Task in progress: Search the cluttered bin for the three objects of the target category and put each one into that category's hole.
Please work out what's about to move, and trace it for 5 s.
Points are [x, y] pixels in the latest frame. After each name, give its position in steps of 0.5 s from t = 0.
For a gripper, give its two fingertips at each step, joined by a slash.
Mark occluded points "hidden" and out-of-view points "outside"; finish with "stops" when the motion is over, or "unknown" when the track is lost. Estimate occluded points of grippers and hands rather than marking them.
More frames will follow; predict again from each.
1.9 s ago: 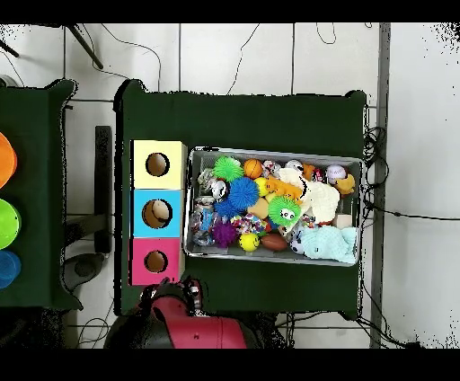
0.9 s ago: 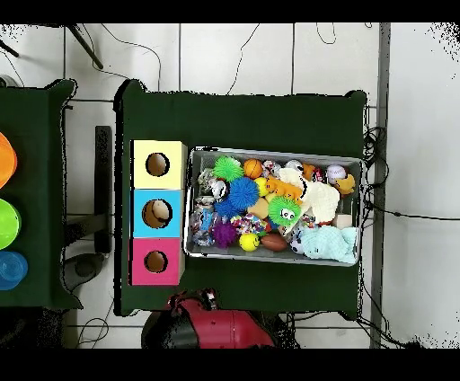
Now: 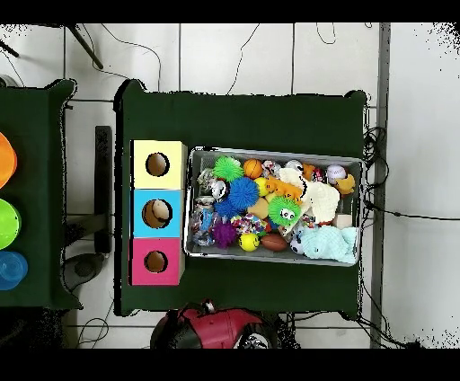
robot gripper: [175, 313]/[208, 303] [173, 307]/[204, 295] [168, 295]/[197, 281] [172, 290]/[201, 277] [177, 284]/[205, 272] [185, 275]/[214, 263] [193, 259]/[224, 251] [192, 252]/[222, 244] [191, 250]/[219, 243] [189, 249]/[217, 241] [189, 247]/[216, 239]

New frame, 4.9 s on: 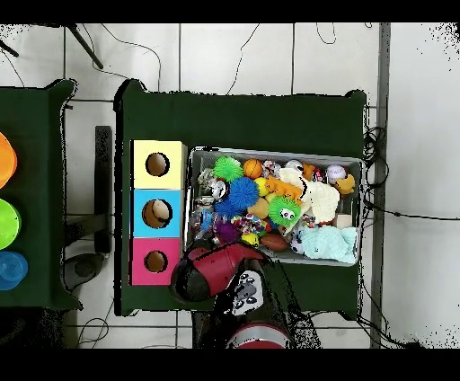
blue candy in clear wrapper: [206, 219] [206, 219] [206, 218] [206, 217] [206, 217] hidden hidden hidden hidden [210, 226] [211, 228]
robot gripper: [189, 248]/[216, 240] [189, 243]/[215, 233] [189, 235]/[213, 225] [187, 227]/[211, 218] [187, 218]/[211, 212] [188, 208]/[212, 206] [191, 206]/[212, 206] [195, 211]/[211, 210] [199, 221]/[212, 218] [203, 231]/[215, 226] [205, 234]/[217, 229]

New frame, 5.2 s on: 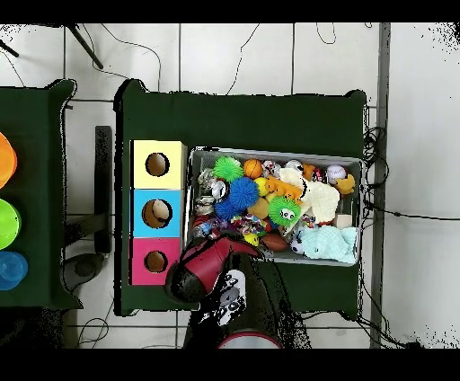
blue candy in clear wrapper: [211, 228] [211, 228] [211, 229] [211, 228] [211, 231] [206, 242] [202, 251] [199, 256] [200, 259] [200, 262] [190, 263]
robot gripper: [205, 234]/[217, 230] [205, 234]/[217, 230] [205, 235]/[217, 231] [206, 234]/[218, 230] [205, 237]/[217, 233] [199, 247]/[211, 242] [194, 257]/[205, 252] [194, 263]/[206, 259] [198, 267]/[210, 263] [197, 269]/[209, 265] [189, 270]/[202, 265]

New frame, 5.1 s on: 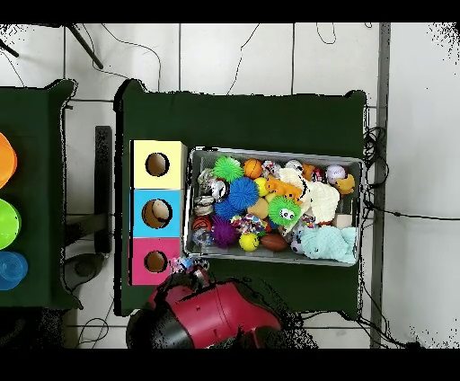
blue candy in clear wrapper: [186, 264] [172, 267] [157, 254] [146, 240] [143, 235] [145, 232] [147, 228] [146, 221] [150, 215] [156, 209] [147, 206]
robot gripper: [186, 270]/[198, 265] [171, 273]/[184, 268] [153, 261]/[166, 257] [142, 248]/[155, 244] [137, 242]/[150, 239] [140, 240]/[153, 236] [144, 233]/[157, 230] [142, 225]/[155, 221] [147, 220]/[160, 217] [152, 213]/[166, 212] [145, 210]/[159, 208]

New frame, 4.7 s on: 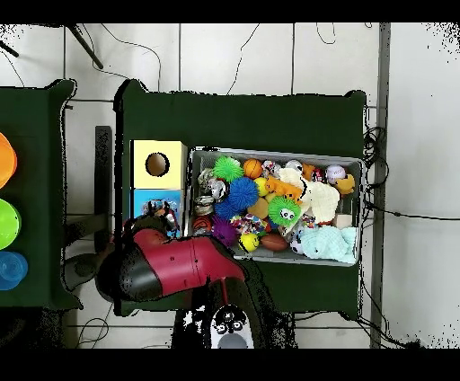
blue candy in clear wrapper: [158, 207] [140, 205] [127, 209] [124, 215] [121, 217] [114, 219] [108, 221] [104, 222] [106, 221] hidden hidden
robot gripper: [155, 211]/[168, 209] [139, 210]/[153, 208] [127, 213]/[142, 211] [109, 220]/[143, 215] [99, 228]/[139, 218] [95, 232]/[134, 220] [90, 235]/[130, 222] [88, 238]/[129, 224] [91, 242]/[132, 227] [92, 248]/[134, 232] [89, 250]/[130, 235]

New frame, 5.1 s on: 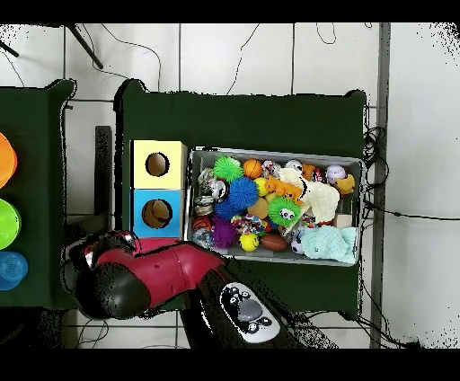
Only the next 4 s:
robot gripper: [88, 251]/[129, 235] [84, 254]/[124, 238] [87, 254]/[127, 239] [90, 254]/[130, 239] [90, 254]/[131, 239] [98, 252]/[139, 237] [103, 255]/[144, 241] [109, 254]/[149, 241] [123, 249]/[162, 236]

